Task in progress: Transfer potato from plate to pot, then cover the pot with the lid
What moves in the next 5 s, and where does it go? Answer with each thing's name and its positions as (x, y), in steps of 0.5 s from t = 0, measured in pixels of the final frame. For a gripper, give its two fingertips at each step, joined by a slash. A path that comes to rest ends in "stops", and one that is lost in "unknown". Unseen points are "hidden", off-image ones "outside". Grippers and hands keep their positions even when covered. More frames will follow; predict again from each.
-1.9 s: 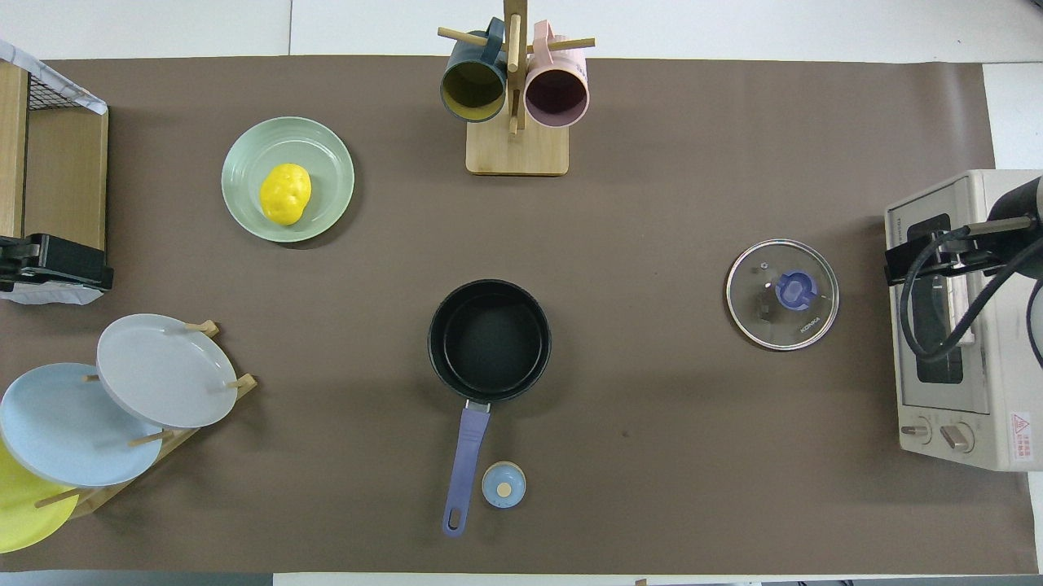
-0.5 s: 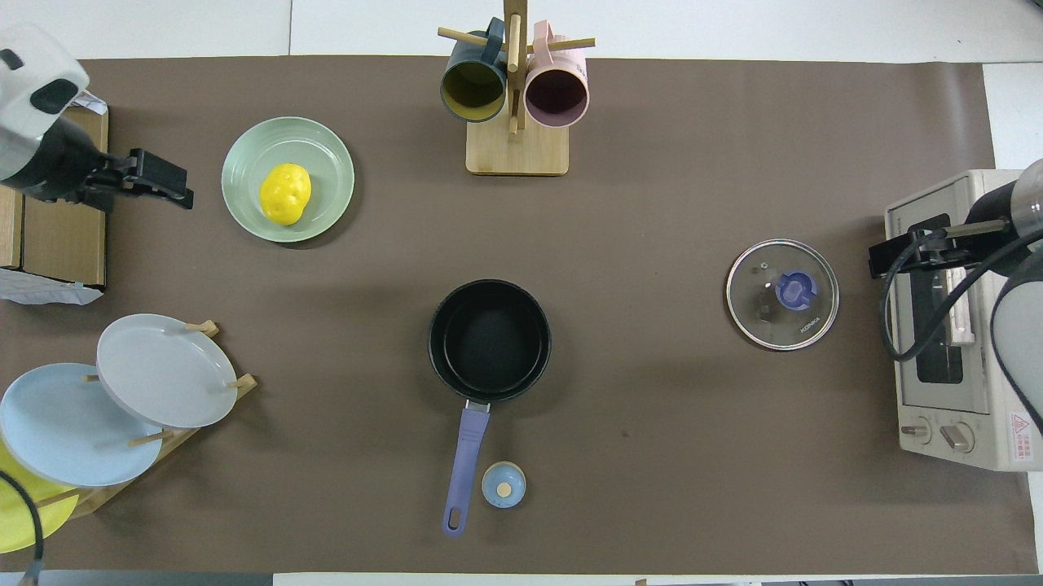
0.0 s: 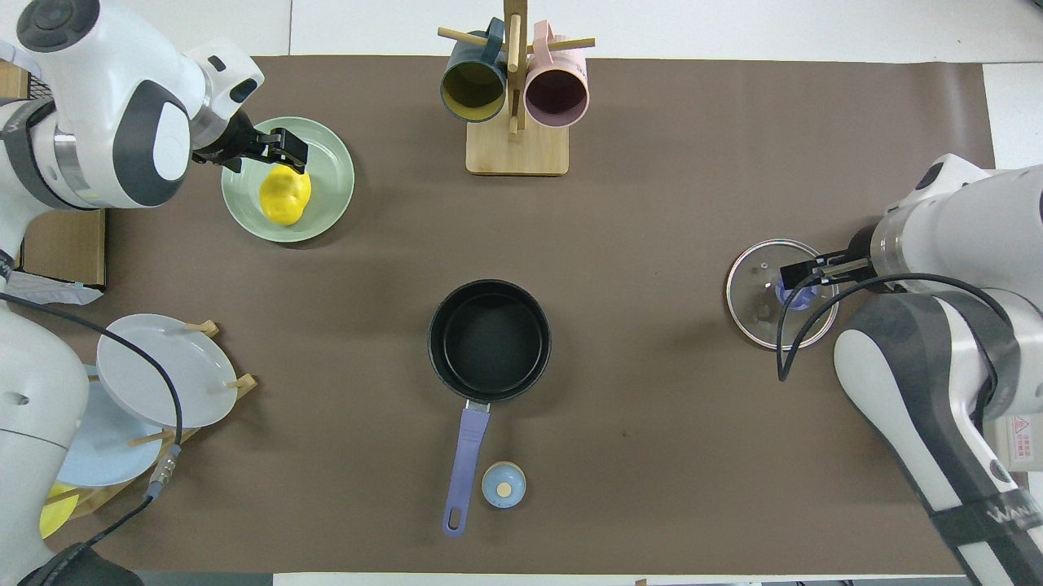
yellow potato: (285, 194) (285, 194) (283, 196) (279, 188) (330, 229) (422, 308) (475, 346) (485, 347) (494, 363) hidden hidden
glass lid with blue knob: (782, 295) (782, 295) (782, 295) (782, 295) (782, 295) (782, 295) (783, 293) (778, 282) (741, 269) (720, 275) (698, 281)
robot's left gripper: (297, 165)/(238, 164) (302, 168)/(245, 162) (307, 179)/(253, 173) (300, 178)/(262, 173) (322, 177)/(276, 182) (473, 298)/(427, 305) (492, 317)/(451, 323) (499, 323)/(461, 327) (511, 341)/(473, 345) (510, 346)/(471, 348) (515, 334)/(454, 340)
robot's right gripper: (856, 263)/(788, 278) (828, 274)/(768, 285) (820, 282)/(762, 293) (821, 287)/(763, 298) (818, 287)/(765, 298) (813, 288)/(768, 298) (809, 288)/(770, 298) (811, 270)/(769, 283) (776, 253)/(731, 270) (752, 259)/(706, 275) (737, 265)/(690, 277)

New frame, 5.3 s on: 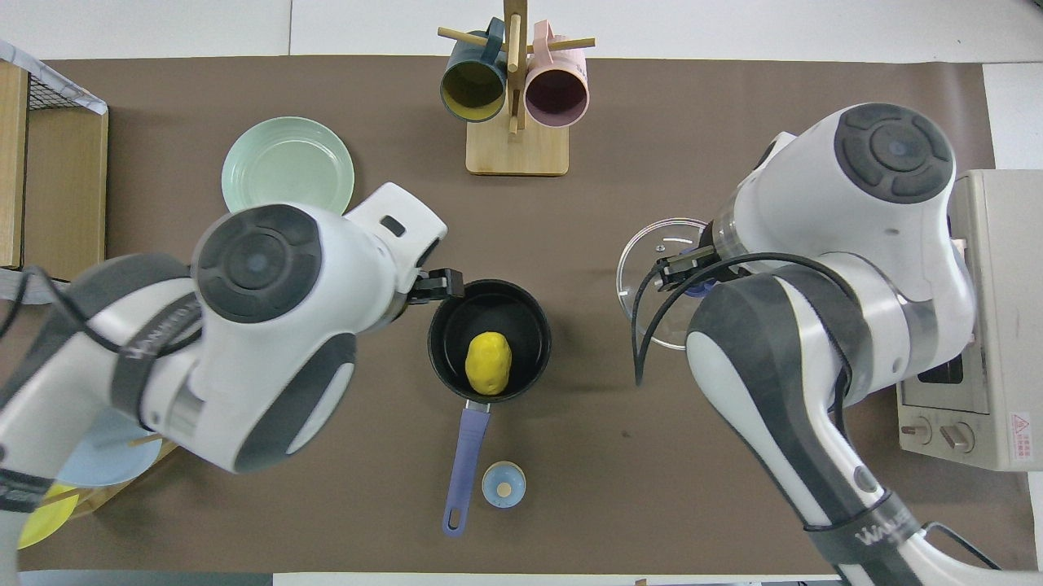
glass lid with blue knob: (683, 285) (530, 337) (497, 332) (490, 334) stops
robot's left gripper: (440, 287)/(367, 296) (180, 265)/(92, 267) (127, 287)/(39, 285) (87, 274)/outside (100, 272)/(7, 272) stops
robot's right gripper: (713, 272)/(665, 284) (559, 325)/(508, 334) (519, 333)/(472, 341) (502, 335)/(456, 343) (501, 333)/(455, 342) (503, 332)/(458, 340) stops

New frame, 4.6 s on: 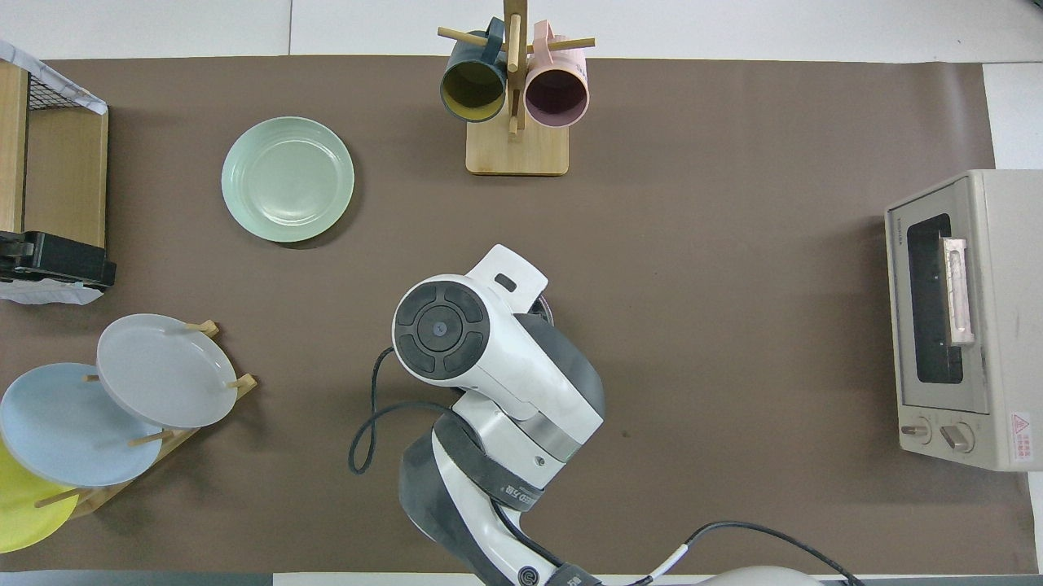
robot's left gripper: (103, 272)/(8, 270) (100, 272)/(5, 270) (100, 272)/(5, 270) (87, 276)/outside (97, 286)/(3, 285) (104, 289)/(11, 289) stops
robot's right gripper: (511, 331)/(465, 338) (510, 333)/(464, 339) (507, 337)/(462, 342) (508, 337)/(463, 343) (518, 336)/(453, 344) (527, 320)/(460, 327) (629, 263)/(555, 277) (836, 204)/(750, 218) (923, 220)/(833, 232) (939, 237)/(851, 246) (959, 276)/(870, 284)

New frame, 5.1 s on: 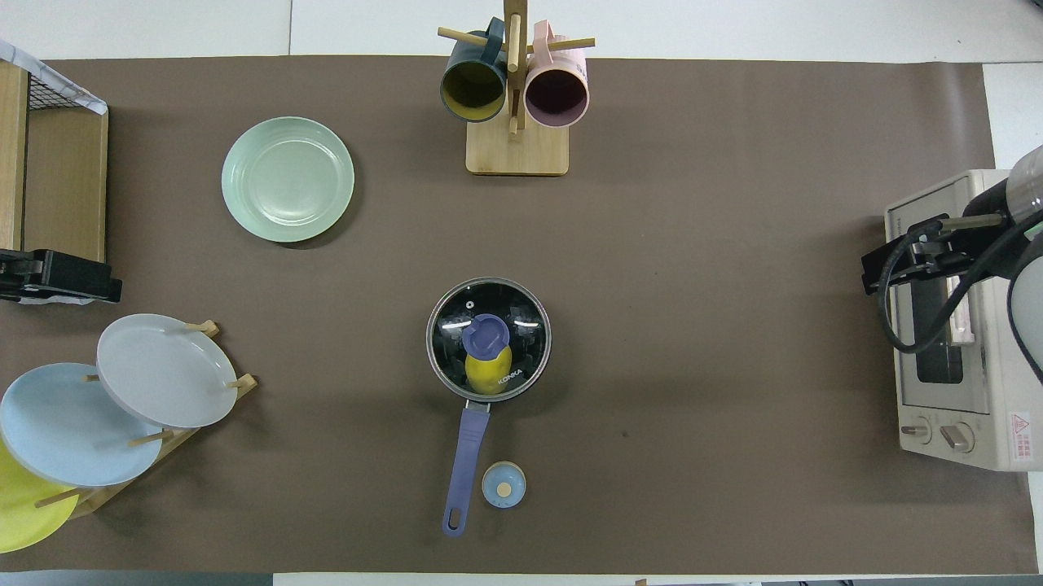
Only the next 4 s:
robot's right gripper: (959, 278)/(870, 286) (959, 277)/(871, 284) (964, 279)/(876, 285) (977, 279)/(889, 283) stops

